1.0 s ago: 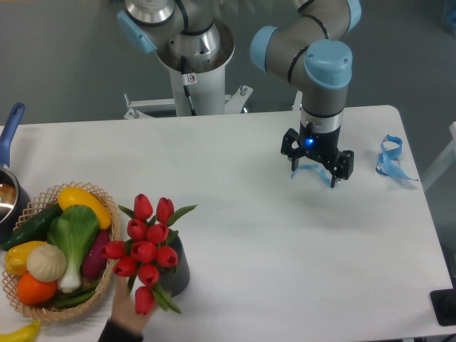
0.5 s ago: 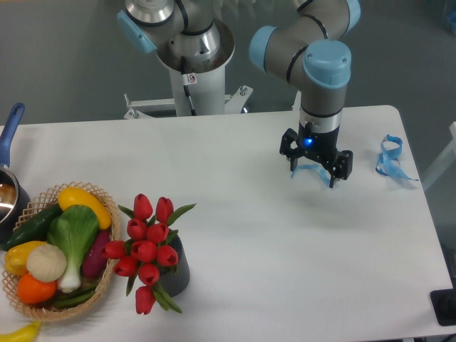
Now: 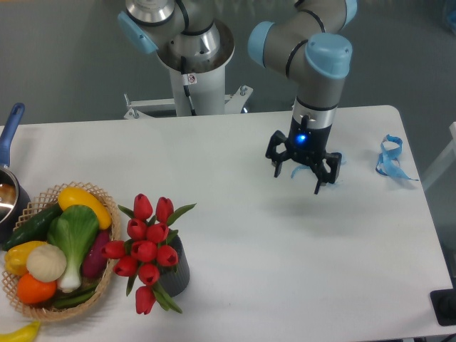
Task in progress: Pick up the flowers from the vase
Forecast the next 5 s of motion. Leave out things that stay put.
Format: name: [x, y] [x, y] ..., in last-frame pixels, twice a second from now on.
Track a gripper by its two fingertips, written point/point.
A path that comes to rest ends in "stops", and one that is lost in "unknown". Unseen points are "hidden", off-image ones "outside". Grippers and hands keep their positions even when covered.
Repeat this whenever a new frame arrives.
red tulip bouquet: [148, 252] [148, 252] [148, 252] [148, 252] [148, 252] [142, 247] [144, 251] [150, 243] [163, 233] [191, 219] [237, 206]
gripper: [314, 190]/[277, 174] [268, 213]/[230, 190] [221, 231]/[188, 198] [195, 255]/[165, 218] [179, 267]/[152, 229] [153, 265]/[138, 240] [149, 262]/[140, 248] [153, 253]/[143, 239] [160, 247]/[146, 230] [174, 237]/[159, 219] [218, 227]/[201, 209]

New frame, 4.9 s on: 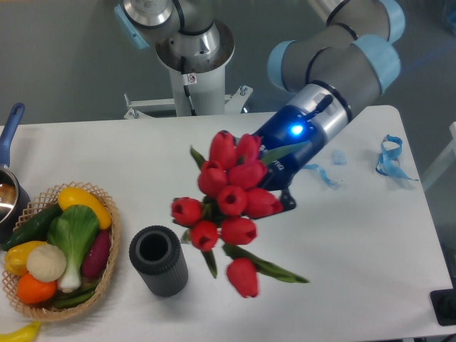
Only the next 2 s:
red tulip bouquet: [229, 204] [296, 228] [346, 236] [348, 240] [350, 234]
gripper: [210, 227]/[194, 209] [281, 246]/[263, 234] [339, 244]/[321, 237] [342, 243]/[325, 238] [350, 221]/[336, 219]

